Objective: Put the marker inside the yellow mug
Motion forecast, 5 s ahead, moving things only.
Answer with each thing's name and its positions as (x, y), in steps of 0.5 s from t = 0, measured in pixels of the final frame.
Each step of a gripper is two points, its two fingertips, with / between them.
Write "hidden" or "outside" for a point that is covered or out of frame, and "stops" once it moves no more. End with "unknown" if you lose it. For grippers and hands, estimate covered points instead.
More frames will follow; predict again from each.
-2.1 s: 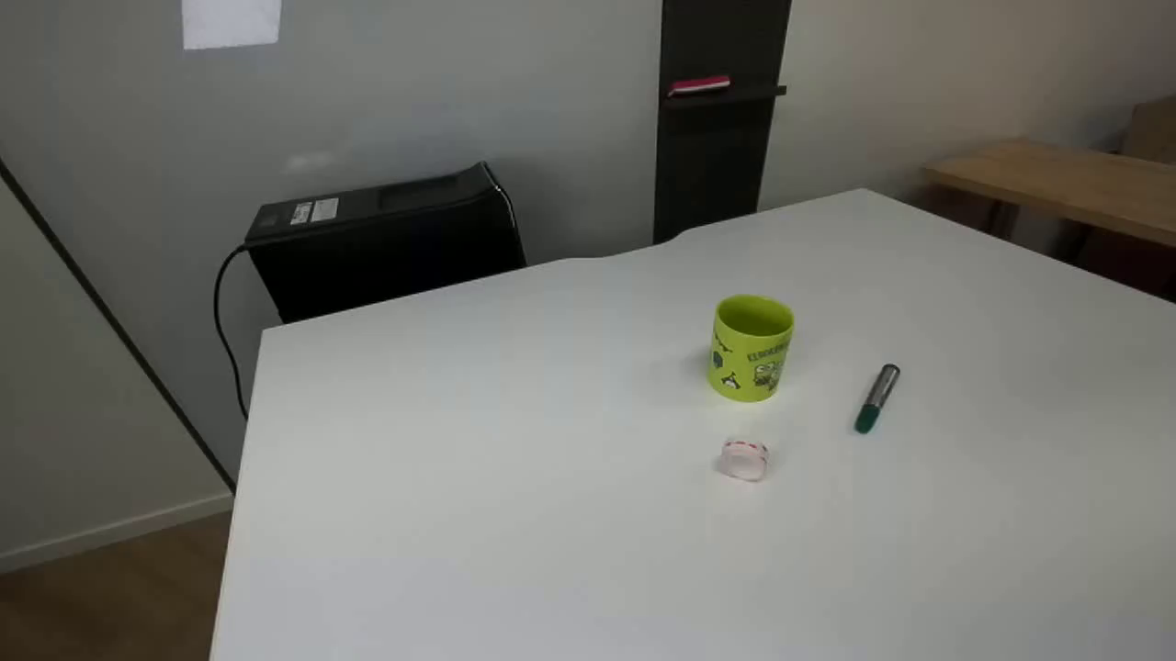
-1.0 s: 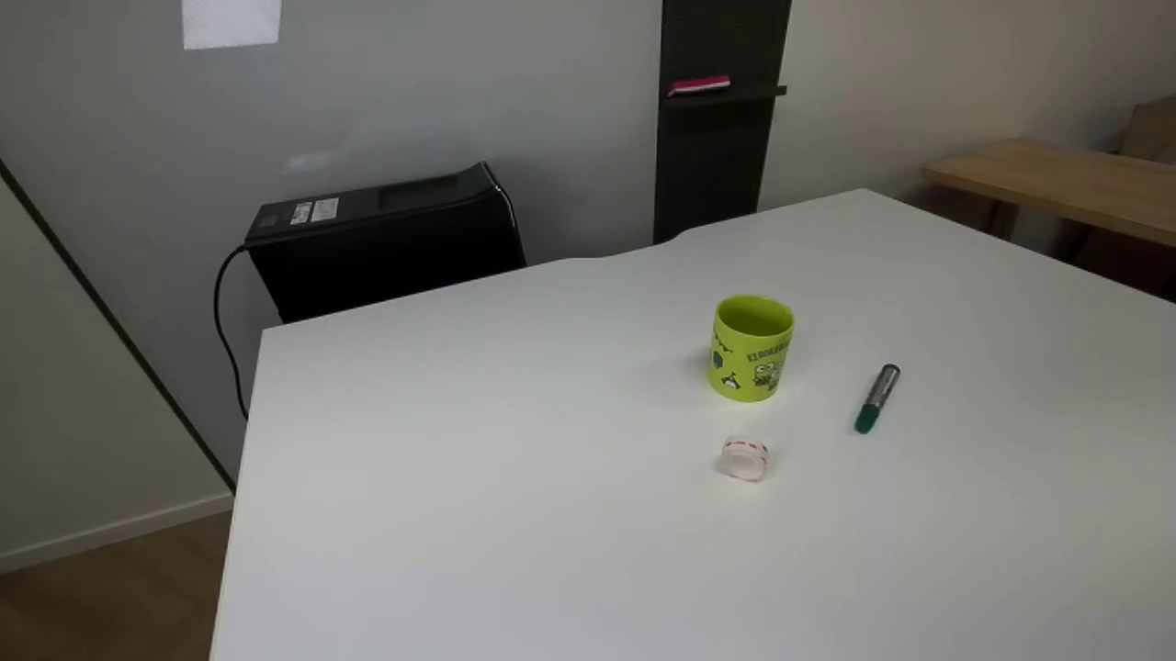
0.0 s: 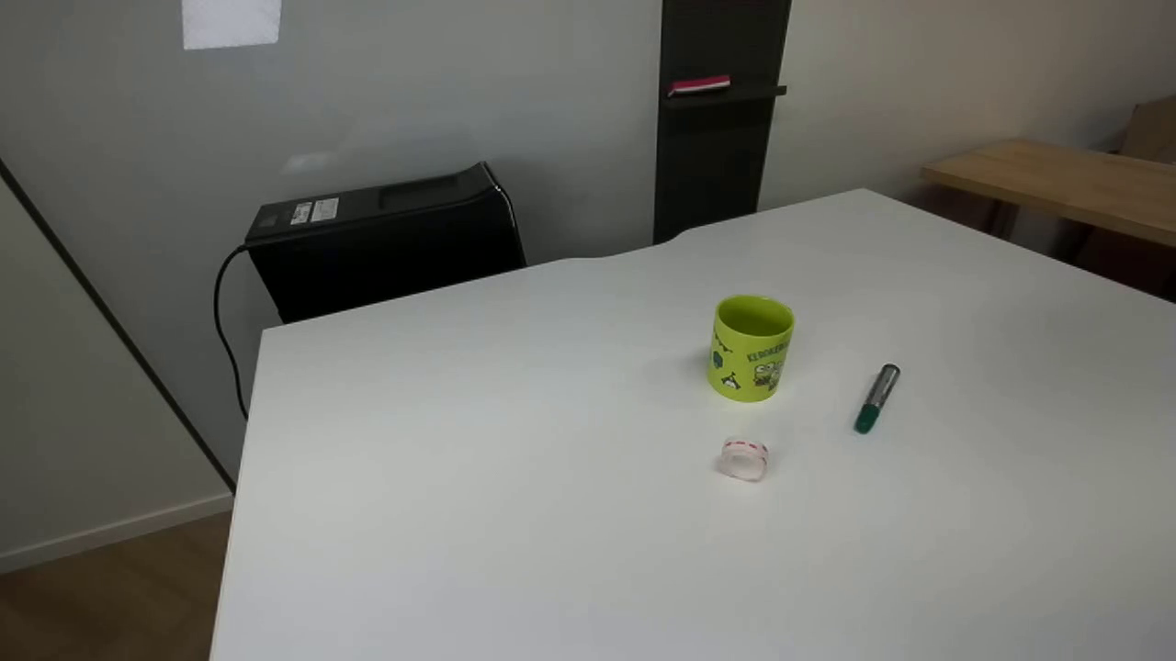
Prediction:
gripper: outside outside/(1112, 116) (1128, 209)/(1011, 195) (1041, 272)/(935, 263) (997, 313)/(897, 302) (961, 334)/(869, 317) (953, 341)/(863, 323) (953, 341)/(863, 323) (955, 351)/(866, 333) (935, 363)/(852, 342) (917, 382)/(838, 359)

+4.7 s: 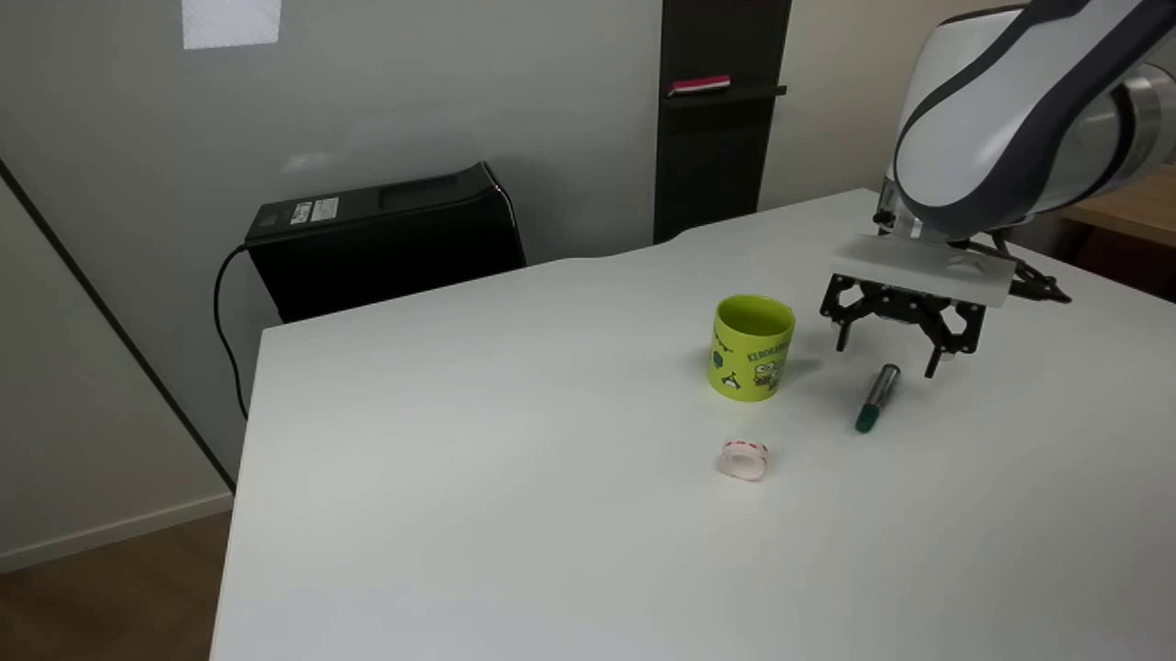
grey marker with green cap: (878, 398) (869, 394) (855, 389) (840, 384) (823, 360) (816, 331) (813, 308) (806, 292) (796, 286) (782, 290) (768, 293)
gripper: (926, 371)/(846, 348) (907, 391)/(829, 368) (871, 386)/(829, 373) (856, 380)/(835, 374) (838, 358)/(818, 353) (831, 327)/(810, 323) (826, 303)/(805, 300) (819, 284)/(797, 283) (804, 271)/(782, 271) (781, 252)/(760, 253) (775, 268)/(755, 269)

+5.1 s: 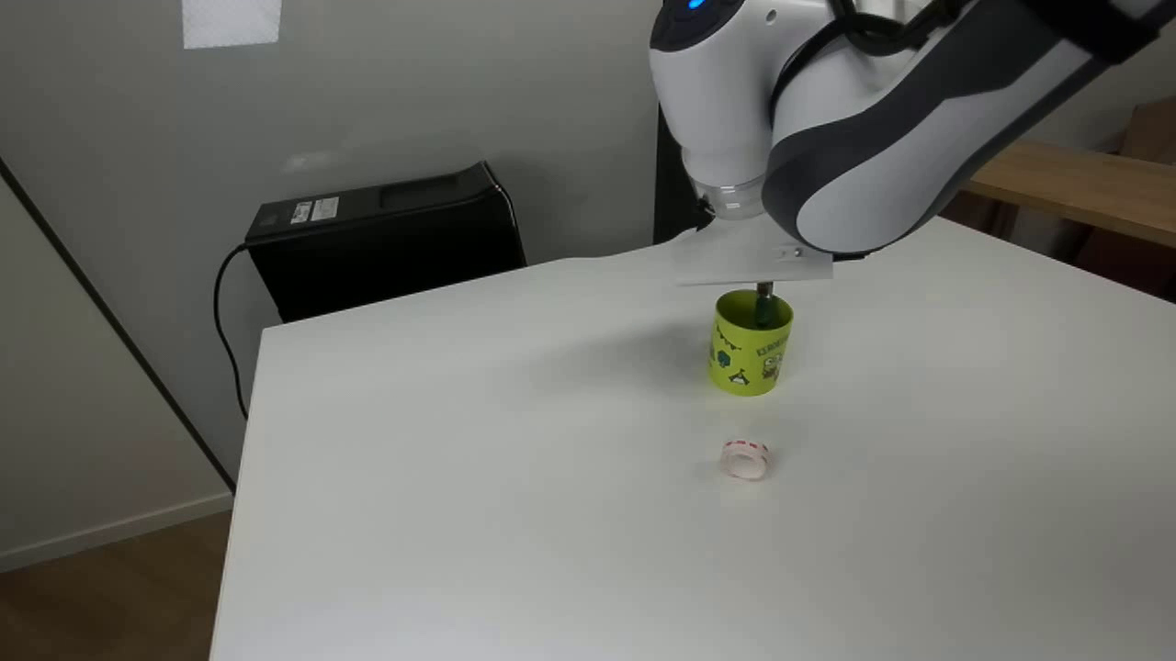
grey marker with green cap: (764, 294) (758, 309) (755, 316) hidden hidden hidden hidden hidden hidden (753, 325) (753, 325)
gripper: (774, 273)/(754, 274) (768, 278)/(747, 279) (754, 284)/(734, 285) (742, 274)/(722, 275) (743, 270)/(721, 271) (768, 268)/(711, 271) (790, 282)/(716, 284) (794, 273)/(719, 274) (781, 244)/(704, 243) (772, 232)/(691, 234) (800, 241)/(714, 248)

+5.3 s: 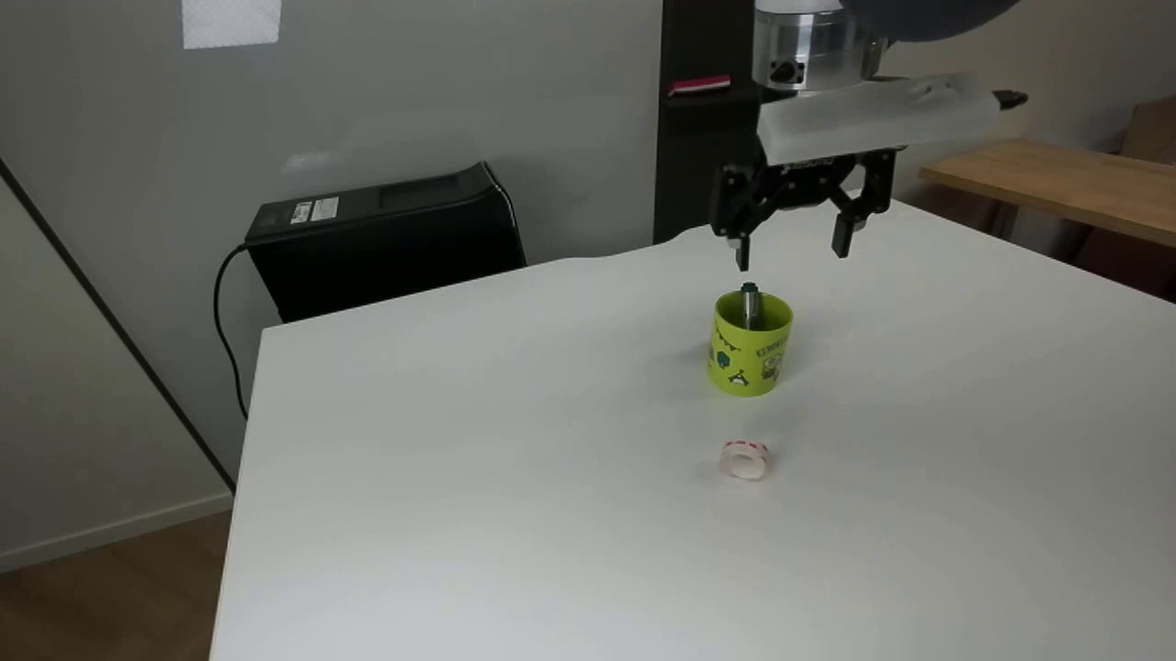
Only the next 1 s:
gripper: (832, 251)/(744, 264) (880, 259)/(790, 281) (874, 248)/(795, 270)

